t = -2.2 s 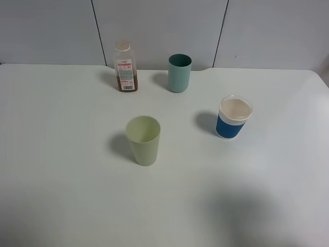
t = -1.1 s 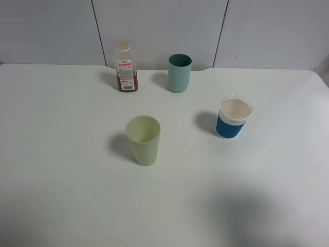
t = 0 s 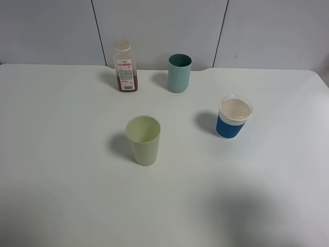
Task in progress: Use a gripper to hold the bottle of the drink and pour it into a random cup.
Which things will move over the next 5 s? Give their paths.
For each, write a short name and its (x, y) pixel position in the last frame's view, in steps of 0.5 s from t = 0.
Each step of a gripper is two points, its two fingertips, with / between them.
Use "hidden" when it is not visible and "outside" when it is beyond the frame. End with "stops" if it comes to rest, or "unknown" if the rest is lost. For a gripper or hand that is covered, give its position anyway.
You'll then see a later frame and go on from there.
black robot gripper: outside outside outside outside outside (6, 99)/(1, 92) (40, 103)/(32, 93) (67, 99)/(58, 87) (85, 92)/(74, 80) (98, 89)/(77, 76) (109, 86)/(83, 68)

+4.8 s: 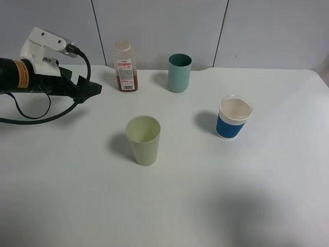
clear plastic drink bottle with label: (126, 67) (126, 67) (126, 67) (126, 67) (126, 67) (126, 68) (126, 68) (128, 69) (129, 65) (125, 54) (121, 49)
black robot gripper: (101, 89)/(72, 74) (116, 84)/(95, 63) (116, 79)/(97, 60) (118, 78)/(102, 60) (124, 80)/(109, 63) (130, 81)/(116, 64) (136, 82)/(123, 66) (137, 81)/(128, 68) (136, 76)/(129, 65) (134, 67)/(126, 56) (134, 62)/(122, 52)

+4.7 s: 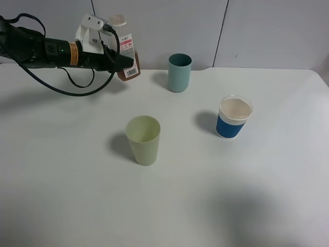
clear plastic drink bottle with label: (124, 49) (120, 48) (121, 49) (138, 56) (161, 62) (166, 55) (169, 51) (178, 58) (188, 66) (198, 75) (199, 81)
black robot gripper: (133, 62)/(125, 52) (134, 62)/(121, 52) (138, 65)/(121, 54) (154, 78)/(134, 63) (171, 97)/(151, 73) (180, 93)/(155, 67) (188, 88)/(158, 61) (193, 96)/(161, 56) (198, 106)/(164, 51) (203, 116)/(167, 47) (201, 118)/(172, 50)

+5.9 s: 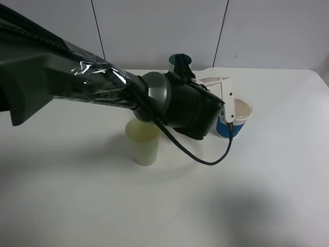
clear plastic drink bottle with label: (202, 91) (210, 86) (218, 81) (218, 80) (217, 78) (218, 75) (218, 72) (217, 70) stops
black robot gripper: (197, 121)/(180, 56) (206, 117)/(189, 48) (214, 113)/(197, 40) (213, 112)/(202, 39) (212, 111)/(206, 38) (210, 108)/(211, 35) (209, 106)/(215, 33) (207, 104)/(215, 31) (206, 103)/(214, 30) (206, 102)/(215, 29) (205, 101)/(217, 28)

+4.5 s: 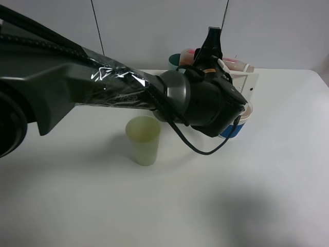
clear plastic drink bottle with label: (216, 68) (216, 68) (213, 66) (210, 67) (208, 68) (206, 68) (205, 67) (205, 64) (205, 62) (206, 60) (207, 57)
black robot gripper: (206, 102)/(215, 29) (205, 101)/(217, 28) (203, 99)/(215, 27) (200, 100)/(213, 28) (197, 101)/(212, 29) (196, 101)/(211, 29) (195, 99)/(210, 28) (193, 97)/(211, 25) (193, 94)/(213, 23) (193, 92)/(215, 21) (193, 89)/(217, 18)

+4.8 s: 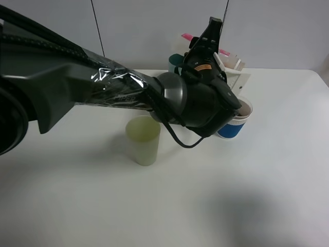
clear plastic drink bottle with label: (207, 58) (208, 56) (209, 54) (210, 55) (214, 54) (219, 41) (191, 28) (146, 30) (122, 39) (107, 49) (79, 65)
black robot gripper: (193, 90)/(216, 19) (194, 88)/(218, 17) (194, 86)/(219, 16) (195, 87)/(220, 17) (208, 90)/(211, 14) (220, 84)/(202, 17) (201, 57)/(177, 26) (161, 42)/(142, 29) (139, 50)/(122, 39) (122, 59)/(108, 50) (91, 76)/(77, 68)

